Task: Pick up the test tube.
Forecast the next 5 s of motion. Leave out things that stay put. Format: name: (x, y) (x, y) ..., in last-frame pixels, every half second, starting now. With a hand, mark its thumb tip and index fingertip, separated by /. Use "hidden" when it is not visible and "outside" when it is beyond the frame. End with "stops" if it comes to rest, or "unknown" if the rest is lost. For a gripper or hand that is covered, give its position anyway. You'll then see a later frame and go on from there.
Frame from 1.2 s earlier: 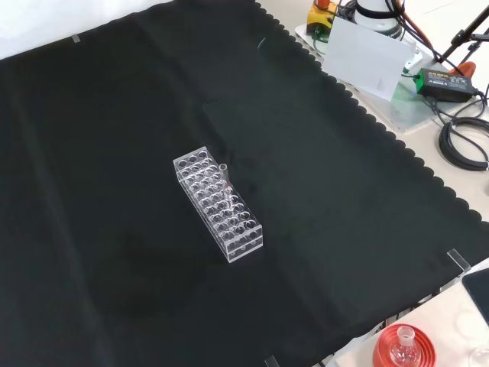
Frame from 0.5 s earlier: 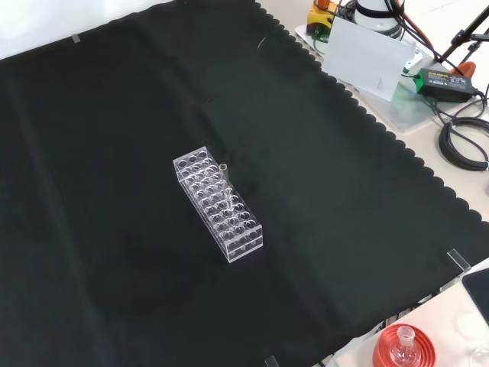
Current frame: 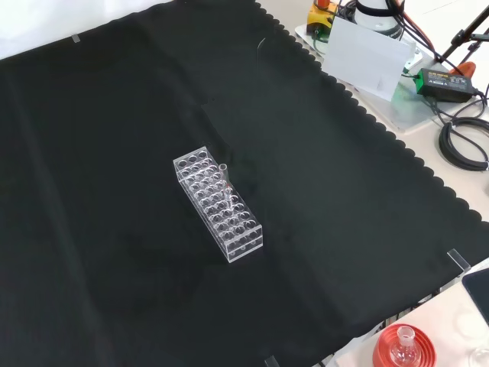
white five-fingered robot hand: outside outside outside outside outside (204, 26)/(154, 26) (207, 67)/(158, 71) (216, 100)/(168, 109) (231, 126)/(182, 139) (248, 150)/(196, 167) (258, 164)/(211, 183)

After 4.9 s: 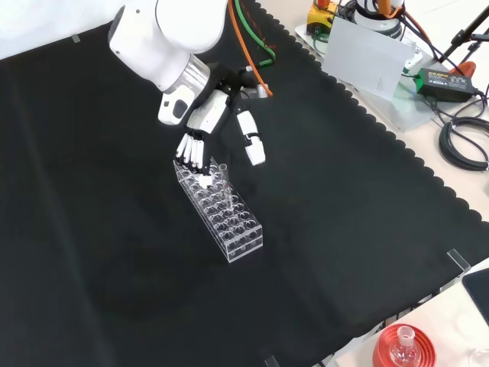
clear glass test tube: (228, 190) (228, 190) (228, 190) (228, 190) (228, 190) (228, 190) (225, 191) (225, 190) (224, 186) (221, 175) (218, 165)
white five-fingered robot hand: (258, 163)/(209, 183) (260, 167)/(219, 183) (253, 169)/(216, 180) (247, 172)/(217, 178) (239, 175)/(220, 177) (235, 177)/(221, 178) (231, 180)/(217, 180) (230, 177)/(218, 178) (229, 174)/(216, 175) (225, 163)/(212, 163) (222, 152)/(209, 153)

